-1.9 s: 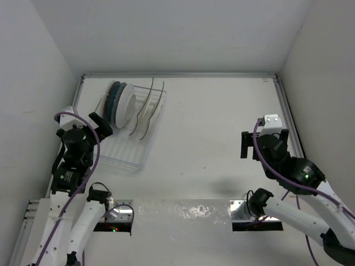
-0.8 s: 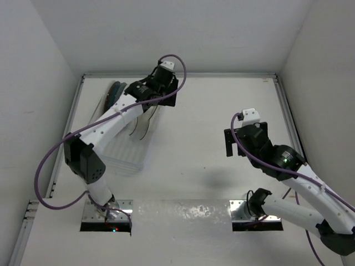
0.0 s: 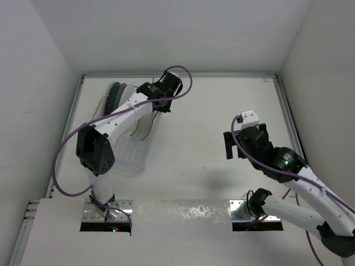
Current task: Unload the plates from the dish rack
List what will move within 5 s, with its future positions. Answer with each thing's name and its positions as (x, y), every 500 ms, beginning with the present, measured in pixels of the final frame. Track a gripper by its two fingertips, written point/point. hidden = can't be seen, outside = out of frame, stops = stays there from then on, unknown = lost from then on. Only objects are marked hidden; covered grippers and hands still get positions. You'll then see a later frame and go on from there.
cream square plate: (154, 111) (156, 102) (173, 85) (202, 89) (208, 100) (209, 105) stops
robot's left gripper: (160, 108)/(161, 108) (162, 96)/(162, 96) (173, 85)/(174, 85) (209, 86)/(210, 87) (210, 109)/(210, 109) (214, 115)/(215, 119) (211, 101)/(216, 117) (208, 83)/(221, 99) (141, 68)/(160, 70) (142, 90)/(154, 93) (142, 101)/(149, 103)
robot's right gripper: (228, 145)/(250, 139) (228, 143)/(250, 139) (240, 135)/(264, 136) (254, 131)/(279, 133) (264, 136)/(290, 138) (253, 141)/(278, 141) (242, 141)/(266, 139) (234, 138)/(258, 135) (223, 143)/(244, 138) (216, 147)/(237, 141) (215, 148)/(236, 142)

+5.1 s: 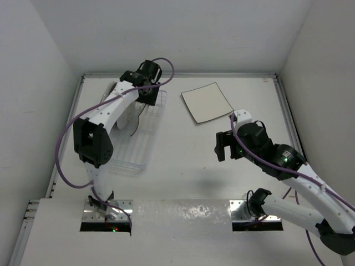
cream square plate: (144, 108) (141, 106) (143, 86) (179, 73) (211, 99) (211, 103) (211, 106) stops
robot's left gripper: (143, 102)/(149, 104) (146, 101)/(147, 101) (146, 79)/(147, 79) (181, 71)/(182, 71) (211, 101)/(211, 101) (214, 106)/(214, 107) (213, 109)/(213, 110) (208, 112)/(209, 117) (210, 107)/(211, 116) (210, 102)/(213, 115) (208, 102)/(213, 115)
robot's right gripper: (215, 148)/(236, 142) (215, 148)/(236, 142) (216, 144)/(237, 138) (232, 133)/(255, 131) (244, 137)/(268, 135) (246, 141)/(270, 138) (244, 142)/(268, 140) (242, 143)/(266, 139) (241, 142)/(265, 138) (239, 142)/(263, 138) (236, 142)/(259, 137)

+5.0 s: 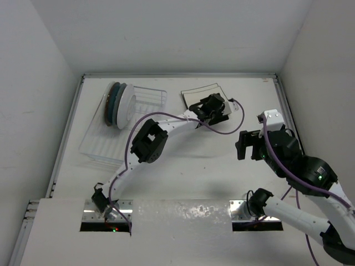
robot's left gripper: (207, 102)/(213, 115) (206, 103)/(213, 116) (206, 106)/(214, 118) (205, 109)/(214, 119) (193, 81)/(210, 88) (118, 64)/(128, 63) (122, 81)/(128, 80) (120, 90)/(125, 89) (121, 96)/(126, 96) (126, 98)/(127, 98) (127, 94)/(128, 94)
robot's right gripper: (236, 142)/(259, 137) (234, 141)/(257, 137) (233, 142)/(256, 137) (233, 142)/(256, 137) (227, 143)/(249, 137) (218, 148)/(238, 140) (216, 153)/(235, 145) (213, 154)/(232, 146) stops

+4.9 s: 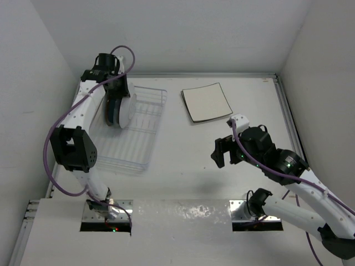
red and teal round plate: (128, 105) (129, 96) (147, 84) (189, 99) (188, 117) (181, 118) (182, 120) (188, 126) (193, 126) (203, 127) (208, 128)
robot's left gripper: (126, 96)/(128, 95) (131, 82)/(131, 82) (153, 71)/(153, 71) (209, 103)/(210, 103) (202, 132)/(202, 132) (194, 128)/(194, 128) (196, 131)/(196, 131) (202, 136)/(202, 137) (206, 140)/(206, 140) (214, 144)/(214, 144) (216, 146)/(216, 146)
robot's right gripper: (211, 154)/(230, 146) (209, 154)/(227, 146) (217, 137)/(239, 133) (240, 86)/(268, 90) (224, 98)/(246, 102) (208, 118)/(226, 121) (206, 92)/(225, 97) (201, 115)/(210, 118) (208, 117)/(208, 117) (222, 123)/(222, 123) (227, 127)/(227, 127)

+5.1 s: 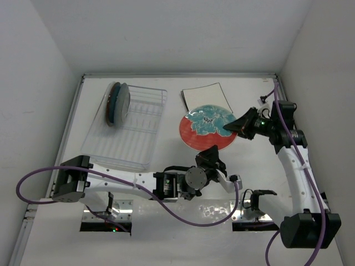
red and teal round plate: (209, 127) (207, 124) (231, 107) (230, 109) (217, 147) (211, 163) stops
blue floral white plate: (122, 105) (122, 105) (122, 105) (122, 105) hidden hidden hidden (122, 105) (123, 105) (124, 103) (126, 96)
robot's left gripper: (215, 146)/(216, 146) (214, 143)/(214, 143) (198, 145)/(206, 168) (174, 125)/(194, 145) (119, 90)/(147, 85) (106, 82)/(130, 75) (106, 85)/(127, 80) (115, 93)/(126, 91) (120, 95)/(124, 95) (123, 95)/(124, 95) (124, 77)/(125, 77)
robot's right gripper: (226, 126)/(226, 126) (225, 123)/(225, 123) (248, 108)/(248, 109) (245, 110)/(246, 111) (230, 152)/(230, 153) (222, 158)/(227, 161) (222, 134)/(239, 139) (220, 138)/(237, 139) (217, 141)/(233, 141) stops

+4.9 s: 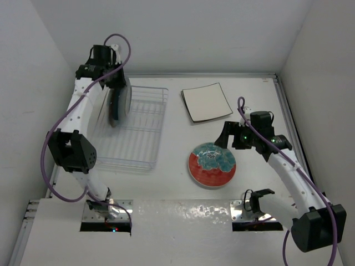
red and teal round plate: (212, 165) (212, 165) (212, 165) (212, 165) (212, 165) (212, 165) (212, 165) (212, 165) (210, 163) (202, 159) (205, 159)
blue floral white plate: (125, 99) (131, 83) (177, 87) (187, 110) (194, 125) (197, 135) (220, 134) (216, 155) (211, 160) (202, 158) (207, 157)
robot's left gripper: (123, 84)/(124, 84) (139, 70)/(139, 70) (184, 98)/(184, 98) (198, 130)/(198, 130) (206, 147)/(206, 147) (205, 143)/(206, 155) (196, 157)/(196, 173) (146, 106)/(171, 113) (126, 110)/(151, 114) (115, 109)/(140, 108) (102, 102)/(125, 96)
robot's right gripper: (215, 142)/(231, 143) (218, 131)/(234, 135) (238, 91)/(250, 102) (227, 92)/(235, 103) (210, 119)/(219, 122) (217, 129)/(217, 129) (241, 130)/(241, 130) (236, 148)/(236, 148) (229, 158)/(229, 158) (221, 158)/(221, 159) (216, 150)/(229, 155)

